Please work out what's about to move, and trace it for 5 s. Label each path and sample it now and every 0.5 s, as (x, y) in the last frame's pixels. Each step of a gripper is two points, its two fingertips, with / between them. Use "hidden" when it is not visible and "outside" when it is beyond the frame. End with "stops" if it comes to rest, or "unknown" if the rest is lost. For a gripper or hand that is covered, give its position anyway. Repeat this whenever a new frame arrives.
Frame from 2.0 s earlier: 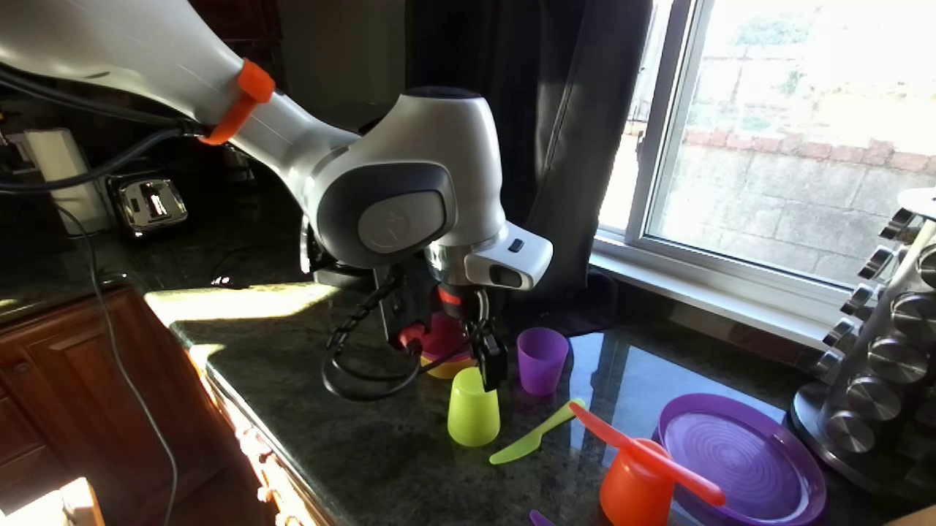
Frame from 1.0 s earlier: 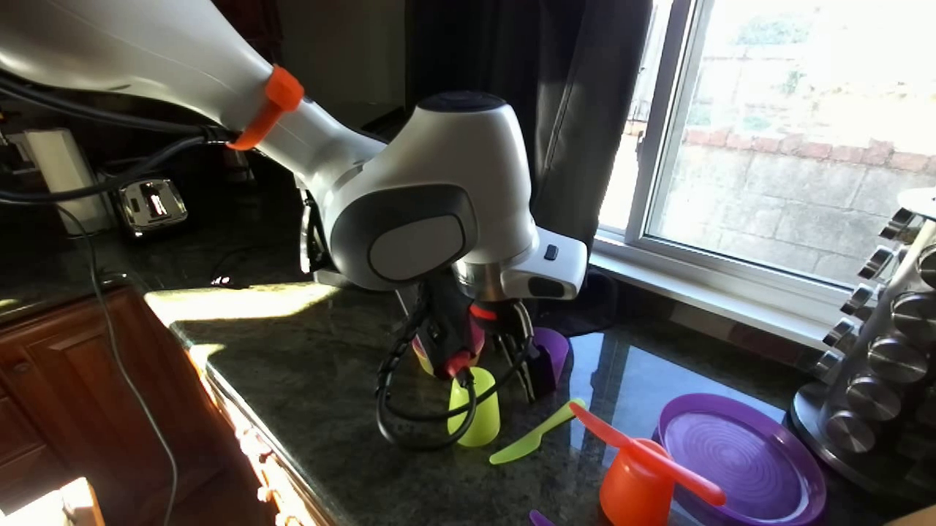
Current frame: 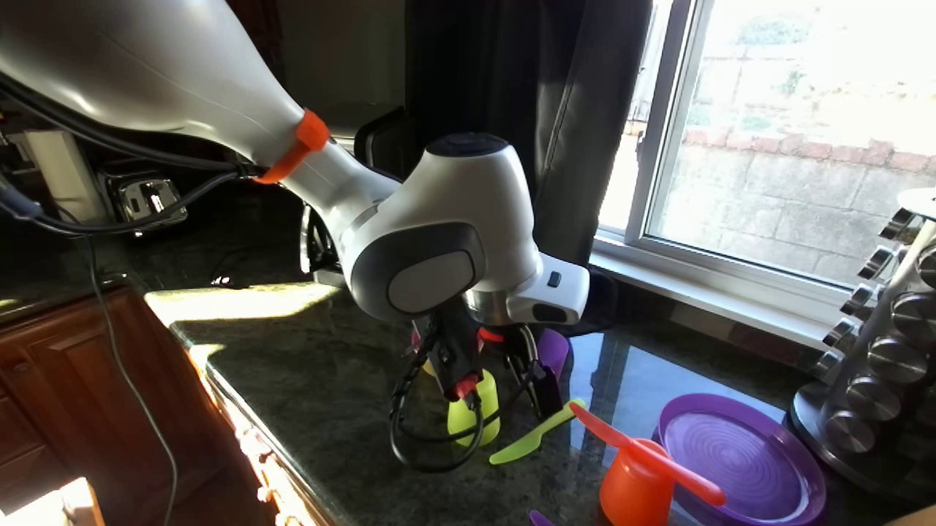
green plastic knife: (537, 432) (537, 432) (537, 432) (538, 432) (540, 432) (542, 431) (529, 432) (515, 432) (495, 423) (475, 410) (446, 376)
gripper: (543, 414)/(512, 368) (547, 427)/(516, 380) (554, 436)/(523, 390) (548, 436)/(534, 415) (551, 434)/(543, 424) (551, 433)/(546, 426) (548, 431)/(542, 424) (523, 427)/(518, 421) (513, 433)/(507, 427) (489, 410)/(483, 404) (459, 370)/(453, 363)

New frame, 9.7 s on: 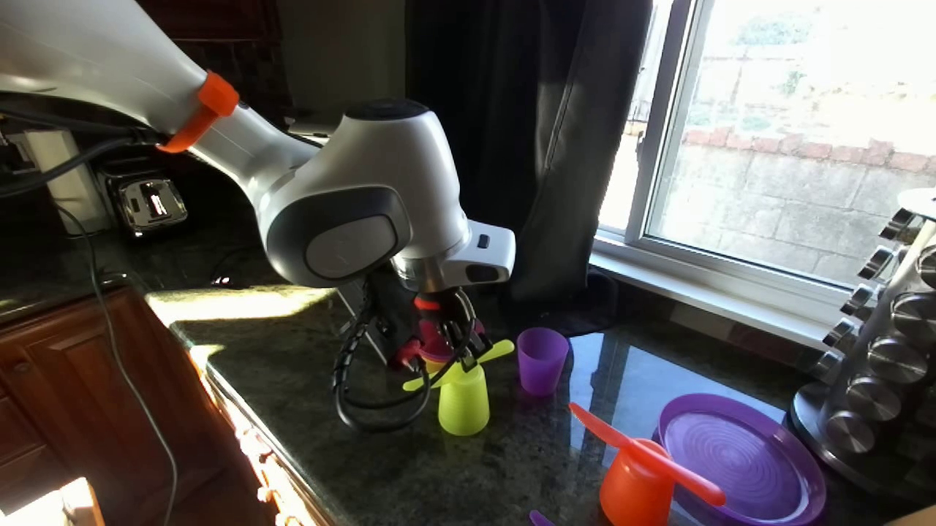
gripper: (469, 366)/(464, 360) (471, 366)/(466, 360) (470, 369)/(465, 363) (470, 367)/(465, 361) (472, 367)/(467, 362) (466, 368)/(461, 363) (465, 370)/(460, 364) (465, 370)/(460, 364) (466, 372)/(458, 363) (469, 379)/(454, 361) (476, 383)/(445, 346)

